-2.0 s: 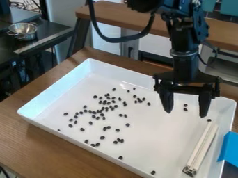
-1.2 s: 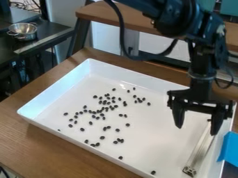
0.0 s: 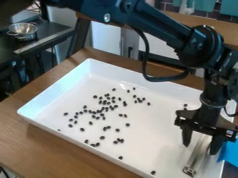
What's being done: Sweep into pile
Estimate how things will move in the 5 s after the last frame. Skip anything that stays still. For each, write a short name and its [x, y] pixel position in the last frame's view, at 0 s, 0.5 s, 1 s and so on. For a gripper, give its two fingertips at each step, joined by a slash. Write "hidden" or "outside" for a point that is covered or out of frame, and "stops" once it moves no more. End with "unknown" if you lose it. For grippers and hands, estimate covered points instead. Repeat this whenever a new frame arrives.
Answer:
aluminum extrusion bar: [201, 149] [190, 147] [160, 139] [115, 125] [89, 113] [77, 105] [87, 95] [141, 96] [182, 111] [200, 118] [209, 124]
black beans: [109, 116] [109, 116] [107, 116] [104, 114] [94, 110] [85, 107] [83, 107] stops
black robot gripper: [186, 147]/[212, 155] [181, 147]/[198, 152] [153, 137]/[168, 143] [109, 122]/[122, 127] [84, 111]/[96, 116] [73, 104]/[84, 109] [81, 94]/[93, 97] [136, 95]/[149, 98] [175, 111]/[191, 114] [192, 118]/[209, 122] [201, 124]/[218, 127]

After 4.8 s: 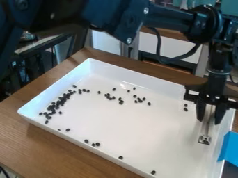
aluminum extrusion bar: [208, 122] [211, 128] [199, 124] [164, 109] [123, 105] [101, 100] [114, 82] [147, 99] [174, 132] [168, 148] [157, 153]
black beans: [82, 106] [82, 106] [82, 106] [81, 106] [77, 106] [73, 105] stops
black robot gripper: [200, 122]/[217, 125] [202, 127]/[219, 131] [191, 124]/[206, 127] [157, 109]/[170, 111] [116, 104]/[129, 106] [95, 99]/[108, 102] [107, 82]/[121, 82] [139, 99]/[155, 99] [165, 131]/[183, 132] [159, 146]/[177, 148] [150, 152]/[166, 154]

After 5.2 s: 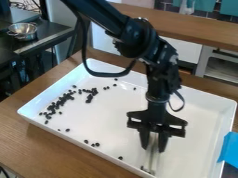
aluminum extrusion bar: [152, 150] [119, 136] [95, 127] [77, 123] [60, 118] [78, 103] [112, 95] [117, 98] [111, 96] [105, 94] [106, 93]
black beans: [72, 104] [71, 104] [69, 104] [65, 105] [62, 106] [61, 107] [61, 108] [61, 107] [62, 106] [62, 104] [62, 104]
white plastic tray: [135, 118] [135, 118] [134, 119] [133, 120] [132, 121] [132, 123] [132, 124] [132, 123] [132, 122] stops
black robot gripper: [145, 150]/[161, 152] [113, 133]/[128, 138] [89, 124]/[102, 131] [72, 120]/[85, 126] [55, 115]/[67, 121] [73, 101]/[86, 105] [106, 94]/[120, 96] [111, 98]/[124, 99] [105, 95]/[118, 97] [100, 93]/[112, 95] [100, 92]/[112, 94]

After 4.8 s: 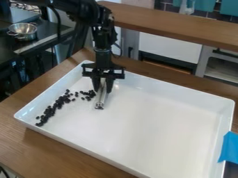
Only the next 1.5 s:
aluminum extrusion bar: [102, 93] [111, 93] [121, 93] [130, 94]
black robot gripper: [96, 92]/[109, 93] [105, 92]/[118, 94] [115, 93]/[128, 95] [124, 94]/[138, 95]

